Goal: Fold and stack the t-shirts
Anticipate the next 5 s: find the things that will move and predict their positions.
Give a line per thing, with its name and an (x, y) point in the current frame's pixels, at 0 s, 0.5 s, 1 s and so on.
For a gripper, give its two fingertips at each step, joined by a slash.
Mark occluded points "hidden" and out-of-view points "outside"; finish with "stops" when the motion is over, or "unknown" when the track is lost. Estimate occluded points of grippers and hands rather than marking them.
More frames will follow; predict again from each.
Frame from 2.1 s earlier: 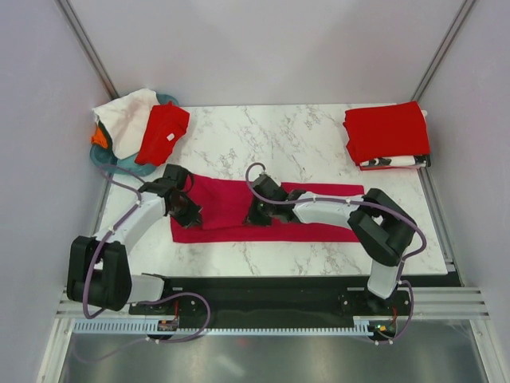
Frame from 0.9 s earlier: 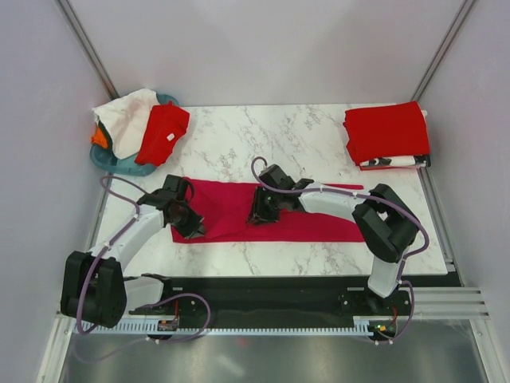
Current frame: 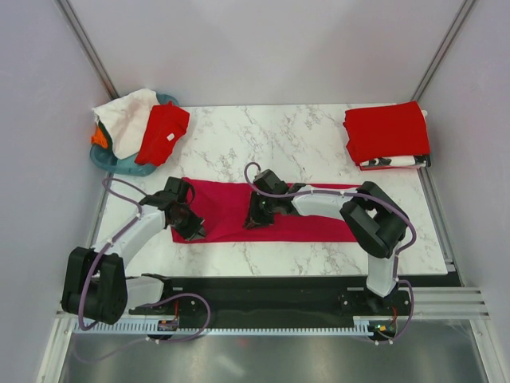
crimson t-shirt: (265, 211) (265, 211) (265, 212) (265, 212) (265, 212) (265, 212) (262, 204) (258, 197) (250, 200) stops
robot's left gripper: (205, 235)/(205, 235) (206, 238)/(206, 238) (202, 241)/(212, 229) (194, 210)/(198, 206) (198, 194)/(198, 194) (194, 192)/(194, 192) (201, 175)/(201, 175) (230, 144)/(230, 144) (256, 126)/(256, 126) (284, 130)/(284, 130) (259, 100)/(262, 96)
robot's right gripper: (245, 227)/(247, 227) (249, 224)/(249, 224) (249, 222)/(253, 223) (268, 200)/(268, 200) (317, 202)/(317, 202) (338, 218)/(338, 218) (335, 229)/(335, 229) (285, 245)/(285, 245) (240, 239)/(240, 239) (284, 215)/(284, 215) (295, 190)/(303, 192)

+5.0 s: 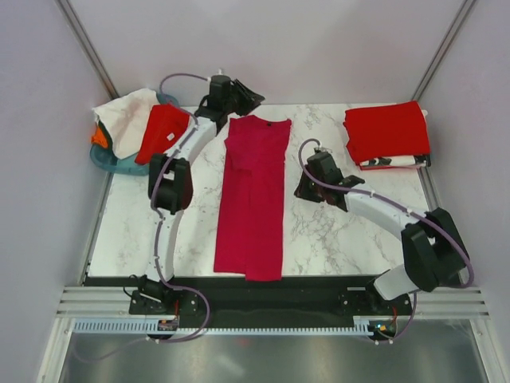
crimson t-shirt: (253, 198) (253, 198) (253, 198) (260, 188) (262, 184) (262, 184) (261, 184) (262, 185) (263, 186) (264, 186) (266, 168)
robot's left gripper: (261, 104)/(264, 99) (241, 150)/(246, 146) (236, 197)/(241, 195) (226, 217)/(233, 214) (220, 224)/(229, 220) (220, 235)/(229, 231) (220, 244)/(228, 240) (223, 247)/(228, 245) (224, 249)/(228, 247) (229, 247)/(229, 247) (238, 206)/(238, 206)
robot's right gripper: (296, 193)/(302, 195) (289, 153)/(295, 156) (284, 137)/(287, 139) (296, 122)/(300, 127) (298, 164)/(306, 169) (288, 236)/(297, 239) (284, 256)/(285, 256) (286, 257)/(286, 257) (288, 258)/(288, 258) (297, 254)/(297, 254) (299, 208)/(299, 208)

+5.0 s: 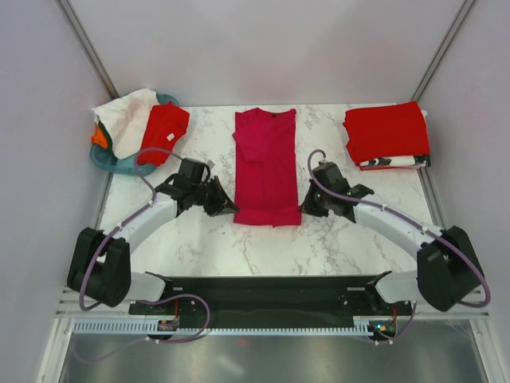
crimson t-shirt: (266, 168) (265, 161) (265, 156) (265, 156) (265, 156) (265, 156) (265, 156) (265, 156) (265, 156) (266, 155) (267, 172)
robot's left gripper: (238, 210)/(238, 210) (236, 175)/(236, 175) (235, 162)/(238, 159) (225, 187)/(235, 176) (229, 201)/(236, 194) (230, 203)/(237, 196) (230, 203)/(237, 197) (235, 201)/(237, 199) (235, 199)/(235, 199) (235, 173)/(235, 173) (236, 220)/(236, 220)
robot's right gripper: (300, 210)/(300, 210) (293, 176)/(293, 176) (291, 161)/(297, 164) (297, 185)/(307, 190) (294, 196)/(302, 200) (293, 197)/(304, 202) (293, 199)/(298, 201) (294, 201)/(294, 201) (295, 199)/(295, 199) (298, 167)/(298, 167) (311, 210)/(311, 210)

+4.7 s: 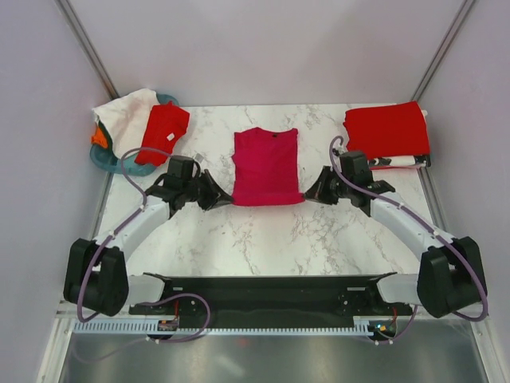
crimson t-shirt: (267, 168) (268, 175) (268, 181) (267, 179) (265, 175) stops
robot's left gripper: (233, 200)/(233, 200) (237, 216)/(237, 216) (234, 177)/(234, 177) (237, 152)/(237, 152) (227, 155)/(240, 139) (228, 163)/(243, 150) (228, 164)/(241, 155) (231, 162)/(238, 157) stops
robot's right gripper: (304, 196)/(304, 196) (313, 206)/(313, 206) (305, 166)/(305, 166) (296, 149)/(296, 149) (285, 143)/(295, 149) (289, 153)/(303, 157) (288, 154)/(297, 157) (298, 157)/(311, 159) (337, 174)/(345, 176) (360, 190)/(364, 195) (372, 171)/(372, 179)

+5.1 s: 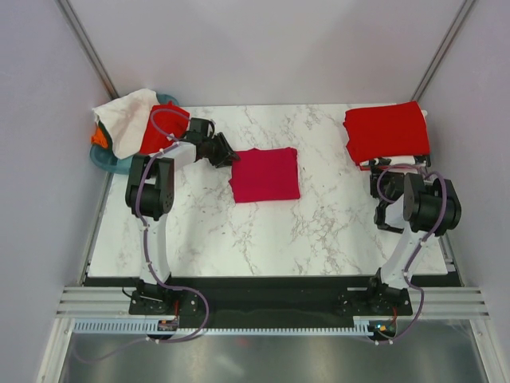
crimson t-shirt: (265, 175) (265, 175) (265, 175) (265, 175) (265, 175) (265, 175) (265, 175) (265, 175) (265, 174) (265, 175) (269, 165)
stack of folded shirts with a red one: (387, 136) (385, 142) (383, 148) (372, 167) stops
robot's left gripper: (234, 164)/(240, 160) (233, 164)/(239, 160) (233, 165)/(239, 160) (233, 165)/(238, 161) (231, 167)/(239, 161) (229, 168)/(240, 160) (228, 167)/(239, 160) (230, 163)/(239, 157) (232, 160)/(239, 155) (239, 156)/(239, 156) (237, 150)/(237, 150)
robot's right gripper: (372, 167)/(371, 175) (369, 163)/(369, 163) (369, 180)/(369, 180) (353, 196)/(353, 202) (351, 203)/(356, 218) (336, 161)/(350, 172) (296, 144)/(314, 150) (289, 157)/(305, 161) (288, 154)/(296, 157) (288, 155)/(288, 155) (293, 145)/(293, 145)

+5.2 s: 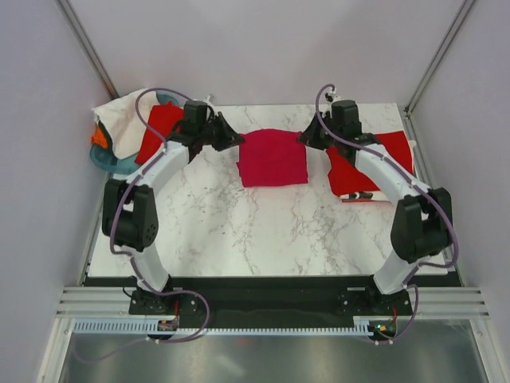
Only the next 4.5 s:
crimson t-shirt: (273, 158) (320, 143) (367, 154) (380, 155) (381, 159) (394, 159) (388, 167) (381, 167) (376, 160) (373, 159)
robot's left gripper: (244, 140)/(244, 140) (284, 126)/(284, 126) (345, 138)/(345, 138) (356, 139)/(356, 139) (357, 142)/(357, 142) (368, 150)/(368, 150) (364, 155)/(364, 155) (354, 149)/(354, 149) (349, 135)/(349, 135) (319, 141)/(336, 129)
robot's right gripper: (300, 139)/(300, 139) (364, 114)/(364, 114) (419, 127)/(419, 127) (426, 134)/(427, 134) (424, 135)/(424, 135) (438, 127)/(438, 127) (432, 140)/(433, 141) (424, 143)/(425, 143) (415, 135)/(415, 135) (393, 124)/(409, 138)

